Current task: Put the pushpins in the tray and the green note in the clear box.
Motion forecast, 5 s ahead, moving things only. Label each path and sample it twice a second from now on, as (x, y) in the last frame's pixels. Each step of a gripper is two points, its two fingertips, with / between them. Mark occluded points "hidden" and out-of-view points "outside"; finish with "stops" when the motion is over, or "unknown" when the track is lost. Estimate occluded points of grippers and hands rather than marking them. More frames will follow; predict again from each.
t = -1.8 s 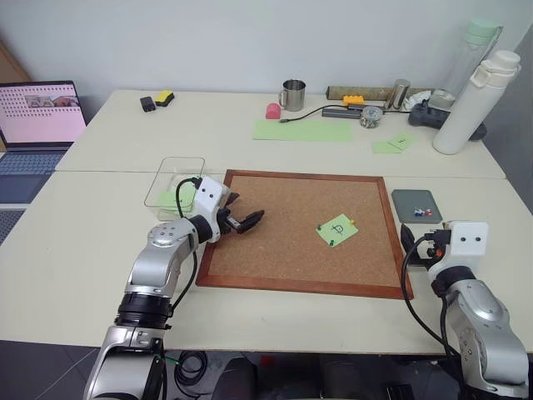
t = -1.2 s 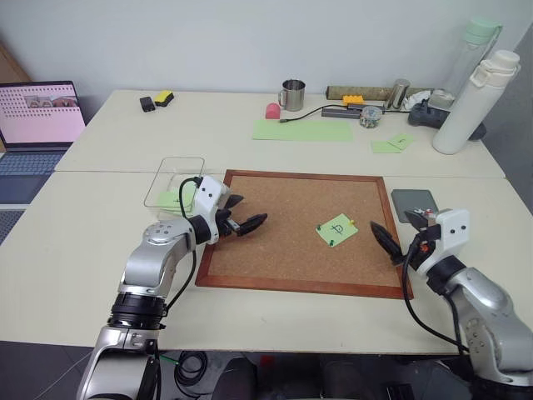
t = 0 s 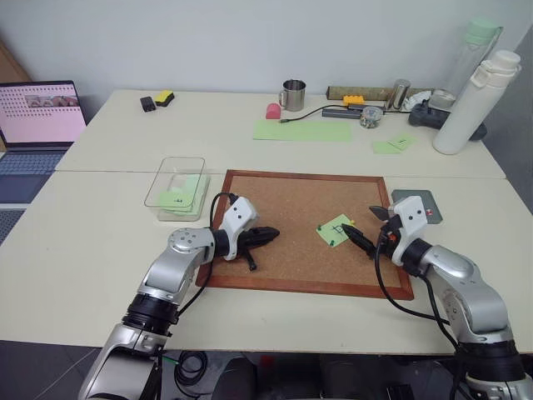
yellow pushpin: (352, 223) hidden hidden hidden hidden hidden (400, 204) hidden (400, 204) (400, 204) hidden
right gripper: (341, 224)/(369, 208) (342, 221)/(358, 212) (344, 218)/(348, 216) (371, 210)/(375, 205) (399, 202)/(402, 194) (418, 193)/(421, 186) (413, 185)/(426, 183) (369, 205)/(385, 198) (316, 246)/(328, 232) (316, 242)/(326, 231) (320, 231)/(328, 223)

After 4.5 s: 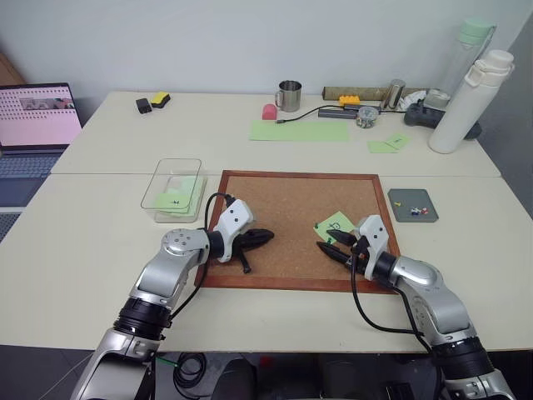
green pushpin: (331, 242) hidden hidden hidden hidden hidden hidden hidden (408, 205) stops
right gripper: (316, 242)/(326, 231) (320, 231)/(328, 223) (325, 220)/(330, 216) (364, 196)/(367, 194) (408, 191)/(411, 188) (408, 190)/(411, 187) (408, 190)/(414, 188) (407, 191)/(417, 188) (333, 213)/(340, 205) (311, 224)/(318, 216) (309, 224)/(314, 220)

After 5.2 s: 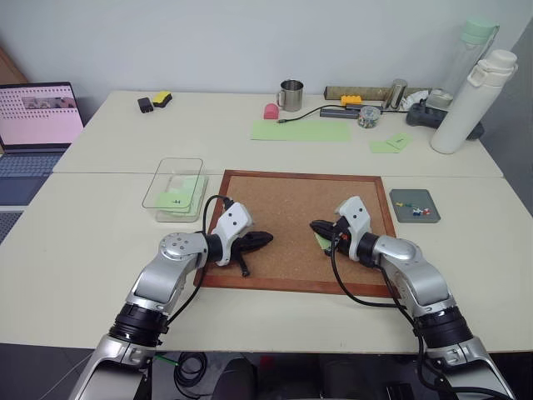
green note with handwritten character: (335, 236) (334, 217) (331, 198) (325, 190) (316, 189) (313, 191) (311, 197) (346, 217) (340, 222) (335, 228) (261, 197)
left gripper: (272, 235)/(273, 238) (272, 221)/(274, 224) (286, 203)/(292, 208) (305, 194)/(313, 200) (312, 195)/(318, 198) (313, 195)/(316, 197) (307, 199)/(310, 201) (336, 218)/(338, 221) (338, 219)/(340, 223) (339, 221)/(343, 225) (262, 188)/(265, 192)
right gripper: (310, 224)/(312, 222) (309, 202)/(311, 199) (306, 180)/(309, 177) (299, 173)/(301, 170) (289, 173)/(291, 169) (290, 175)/(291, 171) (314, 177)/(316, 174) (395, 191)/(398, 188) (403, 192)/(407, 189) (411, 193)/(416, 190) (377, 190)/(390, 184)

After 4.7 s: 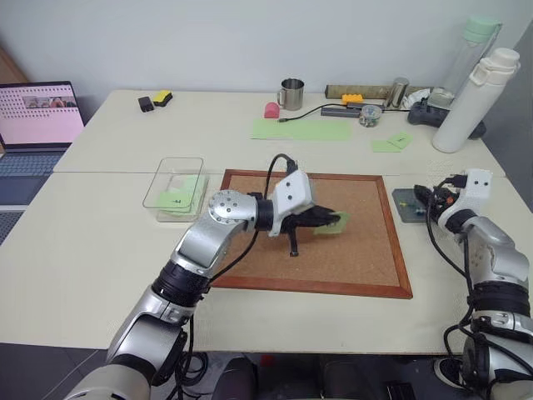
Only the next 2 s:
green note with handwritten character: (331, 223) (214, 180) (155, 166) (175, 189) (178, 197)
left gripper: (337, 214)/(341, 218) (212, 170)/(215, 174) (150, 154)/(153, 156) (178, 163)/(190, 167) (214, 160)/(233, 174)
right gripper: (414, 186)/(428, 188) (352, 193)/(364, 181) (314, 197)/(323, 178) (318, 199)/(328, 181) (341, 206)/(353, 192)

